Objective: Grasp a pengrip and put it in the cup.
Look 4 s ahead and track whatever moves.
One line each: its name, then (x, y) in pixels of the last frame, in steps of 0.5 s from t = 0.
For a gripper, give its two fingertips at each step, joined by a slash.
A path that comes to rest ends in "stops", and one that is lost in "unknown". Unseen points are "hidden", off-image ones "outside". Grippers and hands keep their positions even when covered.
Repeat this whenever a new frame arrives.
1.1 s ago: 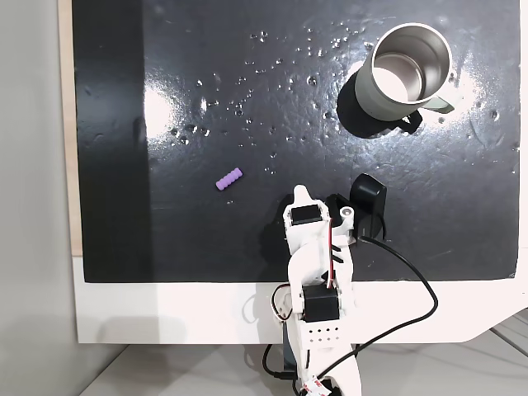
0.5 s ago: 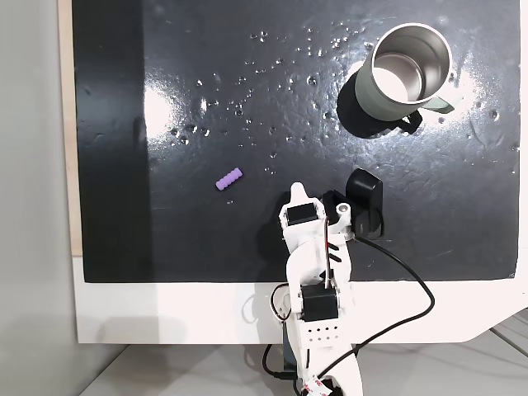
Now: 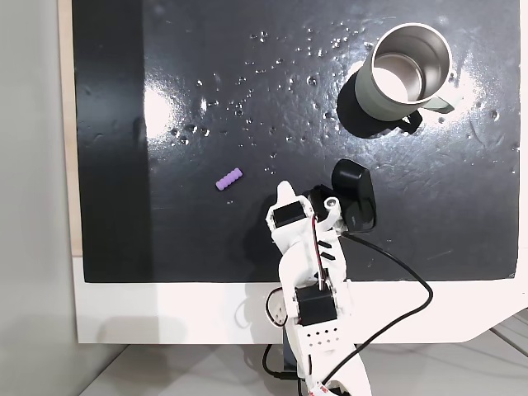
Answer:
gripper: (291, 184)/(291, 184) (273, 159)/(273, 159) (247, 166)/(242, 152) (229, 177)/(216, 153) (242, 190)/(230, 167) (241, 188)/(240, 187) (302, 137)/(302, 136) (404, 80)/(404, 79) (428, 64)/(425, 32)

